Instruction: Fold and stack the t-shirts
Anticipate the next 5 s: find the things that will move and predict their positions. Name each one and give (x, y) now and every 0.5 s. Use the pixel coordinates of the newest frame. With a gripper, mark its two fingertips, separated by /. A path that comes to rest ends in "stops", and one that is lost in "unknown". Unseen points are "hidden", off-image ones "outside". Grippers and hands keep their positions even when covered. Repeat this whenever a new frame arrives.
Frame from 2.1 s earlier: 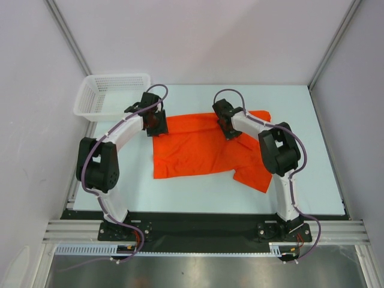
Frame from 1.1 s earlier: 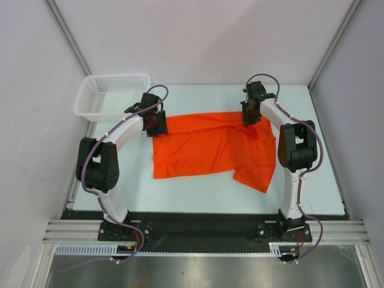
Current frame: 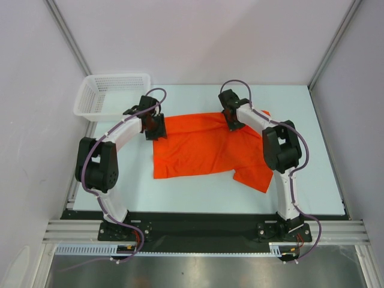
robot's left gripper: (158, 139)/(166, 137) (157, 140)/(165, 139) (157, 140)/(165, 139) (157, 140)/(165, 138) (157, 139)/(165, 137) (161, 128)/(166, 127) (158, 136)/(161, 135) (152, 140)/(161, 137) (151, 156)/(158, 154) (149, 181)/(156, 178) (152, 179)/(156, 177)
robot's right gripper: (236, 130)/(240, 128) (236, 130)/(240, 129) (237, 132)/(237, 132) (230, 138)/(230, 138) (229, 133)/(236, 133) (253, 112)/(256, 114) (260, 122)/(262, 123) (261, 121)/(266, 124) (257, 134)/(270, 139) (256, 161)/(268, 165) (265, 179)/(274, 185)

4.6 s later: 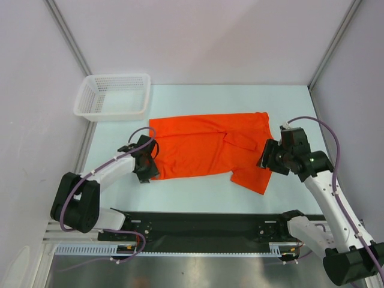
orange t-shirt: (213, 149) (213, 149) (213, 149) (213, 149) (213, 149) (213, 149) (213, 150) (214, 150) (213, 148) (212, 142) (210, 136)
robot's left gripper: (149, 181)/(156, 177) (152, 179)/(155, 178) (153, 178)/(155, 177) (149, 179)/(155, 176) (147, 181)/(154, 177) (147, 180)/(154, 177) (150, 181)/(155, 178) (152, 179)/(152, 179) (150, 179)/(150, 179) (153, 147)/(153, 147) (150, 137)/(150, 137)
robot's right gripper: (258, 164)/(270, 168) (266, 180)/(274, 187) (263, 192)/(269, 199) (262, 189)/(265, 193) (263, 193)/(266, 196) (264, 192)/(264, 192) (266, 193)/(266, 193) (265, 192)/(265, 192) (266, 179)/(266, 179) (264, 151)/(264, 151) (263, 124)/(263, 124)

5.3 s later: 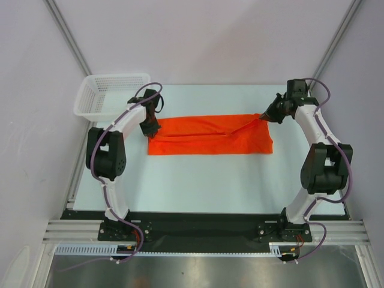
robot's left gripper: (152, 137)/(152, 137) (150, 138)/(150, 138) (146, 134)/(152, 131) (144, 144)/(153, 140) (147, 146)/(151, 144) (145, 146)/(151, 144) (148, 147)/(149, 146) (147, 154)/(147, 154) (144, 151)/(148, 149) (143, 148)/(150, 146) (147, 138)/(153, 136)
robot's right gripper: (261, 118)/(261, 118) (257, 120)/(257, 120) (255, 117)/(255, 117) (254, 116)/(254, 116) (253, 116)/(253, 116) (253, 116)/(253, 116) (253, 116)/(253, 116) (254, 116)/(254, 116) (250, 116)/(250, 116) (247, 110)/(247, 110) (245, 112)/(246, 113)

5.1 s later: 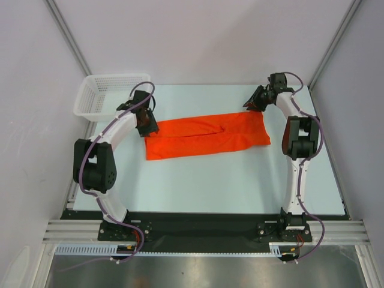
orange t-shirt: (208, 135) (208, 135) (208, 135) (208, 135) (208, 135) (209, 134) (212, 132) (218, 128) stops
robot's left gripper: (150, 135)/(156, 133) (161, 135)/(167, 133) (173, 137)/(177, 136) (171, 141)/(176, 140) (165, 145)/(169, 144) (164, 145)/(168, 144) (158, 139)/(165, 138) (155, 130)/(164, 129) (172, 129)/(185, 132) (175, 138)/(187, 142) (145, 131)/(160, 129)
robot's right gripper: (245, 106)/(248, 109) (254, 121)/(258, 124) (265, 141)/(272, 147) (266, 143)/(270, 149) (268, 142)/(268, 142) (269, 138)/(269, 138) (274, 139)/(274, 139) (280, 114)/(280, 115) (267, 100)/(282, 105) (223, 108)/(238, 110) (193, 129)/(209, 133)

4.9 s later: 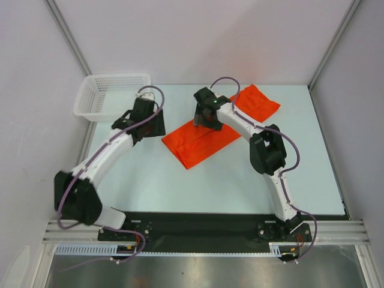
orange t-shirt: (220, 127) (220, 127) (219, 130) (217, 137) (223, 153) (227, 157) (227, 157) (227, 157) (227, 157) (226, 156) (224, 151)
robot's left gripper: (149, 132)/(164, 131) (130, 141)/(145, 137) (123, 143)/(139, 138) (120, 144)/(136, 139) (129, 144)/(144, 140) (167, 126)/(183, 124) (201, 97)/(213, 96) (209, 102)/(218, 100) (217, 108)/(222, 105) (218, 107)/(219, 106) (207, 101)/(207, 101)
robot's right gripper: (198, 127)/(214, 130) (179, 137)/(194, 140) (180, 144)/(194, 146) (182, 161)/(196, 160) (212, 195)/(228, 191) (231, 133)/(250, 137) (251, 109)/(263, 116) (254, 110)/(263, 116) (254, 108)/(261, 114) (253, 110)/(256, 113) (241, 101)/(242, 101)

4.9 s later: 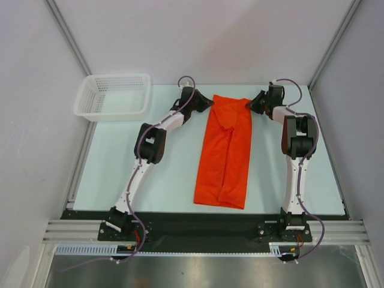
robot's left gripper: (213, 102)/(213, 102) (191, 97)/(200, 90) (178, 109)/(191, 105) (209, 165)/(216, 165) (225, 178)/(228, 178) (222, 191)/(225, 191) (200, 187)/(213, 188) (188, 198)/(199, 196) (194, 195)/(202, 192) (196, 195)/(203, 192) (200, 195)/(201, 195)
robot's right gripper: (246, 106)/(247, 106) (231, 94)/(239, 101) (256, 117)/(268, 124) (242, 183)/(244, 184) (241, 188)/(241, 188) (249, 193)/(249, 193) (248, 186)/(256, 191) (245, 190)/(251, 195) (244, 193)/(248, 197) (244, 193)/(248, 197) (246, 195)/(246, 195)

